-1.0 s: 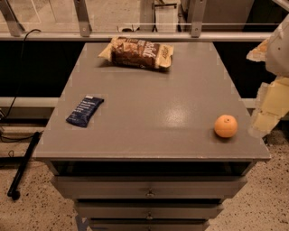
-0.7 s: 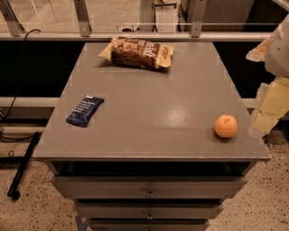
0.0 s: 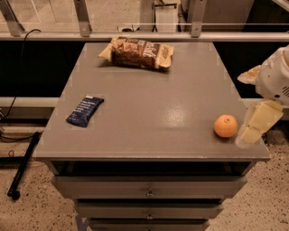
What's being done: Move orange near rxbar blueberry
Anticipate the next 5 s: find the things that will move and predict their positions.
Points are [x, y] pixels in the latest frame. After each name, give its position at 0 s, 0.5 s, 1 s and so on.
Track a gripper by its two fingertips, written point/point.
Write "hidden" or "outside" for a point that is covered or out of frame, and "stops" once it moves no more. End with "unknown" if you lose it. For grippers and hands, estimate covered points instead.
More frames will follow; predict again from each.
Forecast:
orange: [226, 126] [226, 126] [226, 126] [225, 123] [224, 116] [218, 115] [212, 115] [182, 112] [151, 109] [130, 104] [114, 101]
robot gripper with yellow fingers: [239, 78]/[240, 144] [232, 91]/[231, 148] [225, 104]/[222, 152] [219, 110]/[216, 136] [217, 105]/[214, 123] [210, 104]/[208, 123] [204, 104]/[202, 123] [174, 102]/[172, 120] [144, 99]/[142, 116] [123, 95]/[121, 112] [107, 92]/[105, 108]

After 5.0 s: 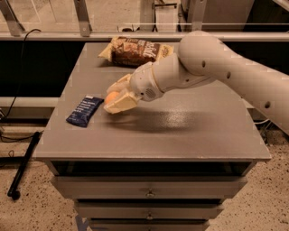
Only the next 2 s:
orange: [114, 101] [109, 100] [106, 99] stops
robot gripper with yellow fingers: [107, 92]/[105, 108] [103, 90]/[100, 106] [106, 85]/[101, 110] [113, 79]/[105, 116] [120, 73]/[110, 122]

